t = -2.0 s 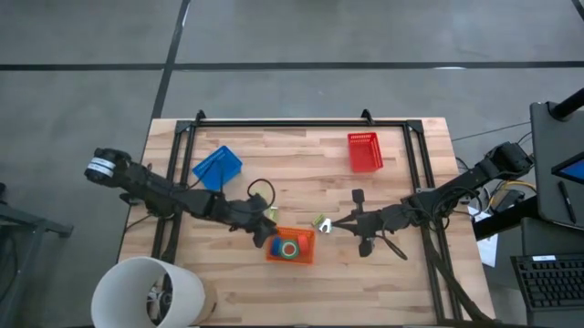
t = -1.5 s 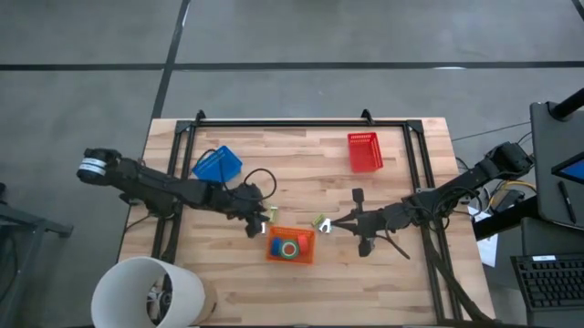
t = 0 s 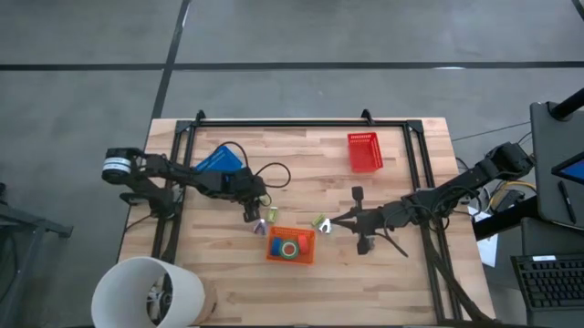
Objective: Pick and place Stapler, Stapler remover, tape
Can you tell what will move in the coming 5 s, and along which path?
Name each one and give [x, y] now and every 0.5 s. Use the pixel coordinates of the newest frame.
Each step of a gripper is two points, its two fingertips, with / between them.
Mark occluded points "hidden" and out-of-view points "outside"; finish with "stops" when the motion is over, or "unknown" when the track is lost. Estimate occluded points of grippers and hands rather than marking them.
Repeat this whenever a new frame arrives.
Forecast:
robot's left gripper: [259, 192]/[261, 201] [259, 194]/[261, 199] [257, 184]/[259, 190] [227, 158]/[231, 163] [215, 160]/[221, 164] [222, 165]/[234, 170] [256, 189]/[266, 195] [268, 205]/[277, 212] [268, 209]/[277, 217] [267, 206]/[273, 212] [267, 203]/[271, 207]

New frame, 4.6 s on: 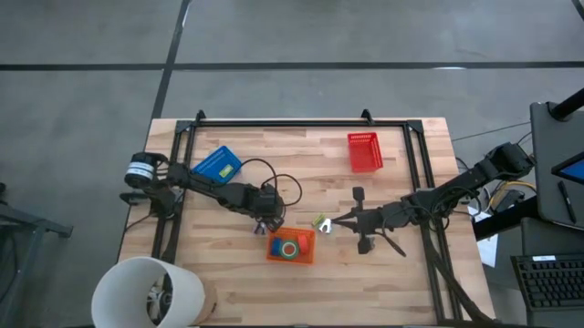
robot's left gripper: [268, 206]/[273, 211] [265, 202]/[270, 207] [252, 188]/[257, 192] [225, 161]/[231, 165] [218, 162]/[224, 165] [213, 162]/[222, 167] [239, 160]/[250, 167] [290, 178]/[297, 186] [311, 196]/[318, 206] [317, 203]/[323, 213] [316, 207]/[322, 217]
robot's right gripper: [332, 221]/[332, 221] [332, 221]/[332, 221] [332, 221]/[332, 221] [332, 221]/[332, 221] [332, 221]/[332, 221] [332, 221]/[332, 221] [332, 221]/[332, 221] [332, 218]/[332, 218] [341, 209]/[341, 209] [346, 208]/[346, 208] [346, 209]/[346, 209]

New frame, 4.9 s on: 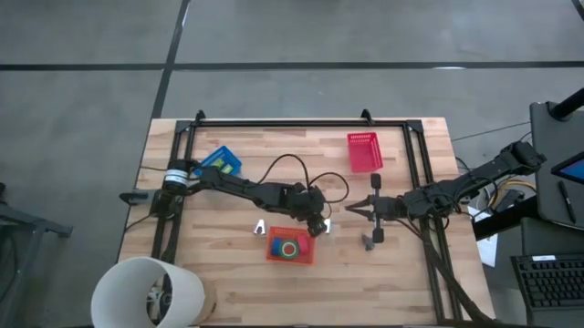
robot's left gripper: [316, 207]/[322, 217] [317, 209]/[323, 218] [317, 209]/[321, 217] [319, 212]/[320, 214] [304, 193]/[306, 195] [253, 159]/[255, 162] [224, 155]/[227, 158] [217, 161]/[221, 164] [219, 162]/[224, 165] [238, 168]/[244, 173] [247, 199]/[252, 205]

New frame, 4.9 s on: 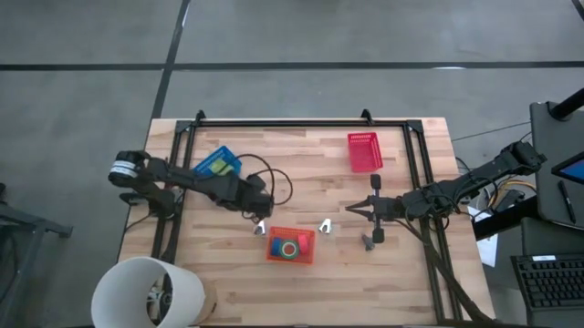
purple staple remover: [260, 227] hidden hidden hidden hidden hidden hidden [316, 191] [328, 196] [331, 201] [331, 201]
robot's left gripper: [247, 192]/[252, 198] [249, 219]/[254, 225] [252, 225]/[257, 230] [253, 224]/[256, 227] [255, 225]/[255, 225] [257, 211]/[257, 211] [267, 183]/[267, 183] [307, 189]/[307, 189] [321, 190]/[321, 190] [323, 196]/[323, 196] [323, 196]/[323, 196]

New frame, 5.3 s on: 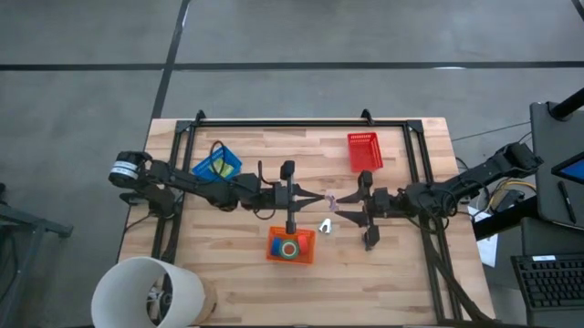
purple staple remover: [331, 201] [331, 201] [330, 199] [342, 179] [355, 158] [361, 144] [361, 150] [361, 155] stops
robot's left gripper: [323, 196]/[323, 196] [323, 196]/[323, 196] [323, 194]/[323, 196] [322, 186]/[323, 194] stops
robot's right gripper: [335, 211]/[335, 202] [335, 209]/[335, 204] [335, 206]/[335, 206] [337, 193]/[337, 193] [358, 162]/[358, 162] [364, 150]/[364, 150] [364, 156]/[364, 156] [365, 159]/[365, 159] [363, 158]/[366, 155] [350, 170]/[353, 166] [356, 212]/[357, 210]

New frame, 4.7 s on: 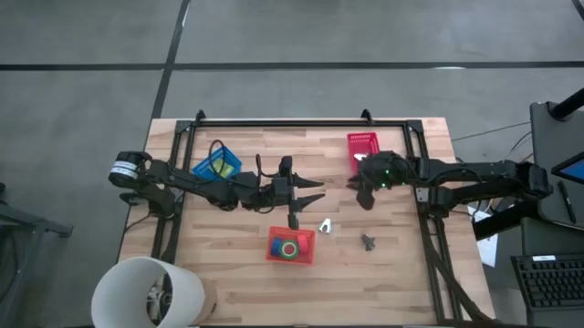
dark grey staple remover: [368, 242] [368, 242] [368, 242] [368, 242] [368, 242] [368, 242] [368, 242] [367, 242] [364, 241] [355, 218] [349, 200]
robot's right gripper: [347, 184]/[348, 180] [368, 224]/[369, 222] [377, 235]/[380, 232] [376, 239]/[380, 236] [371, 240]/[375, 239] [371, 240]/[374, 239] [372, 242]/[375, 241] [371, 241]/[373, 240] [369, 239]/[369, 239] [358, 228]/[358, 228] [355, 188]/[355, 188]

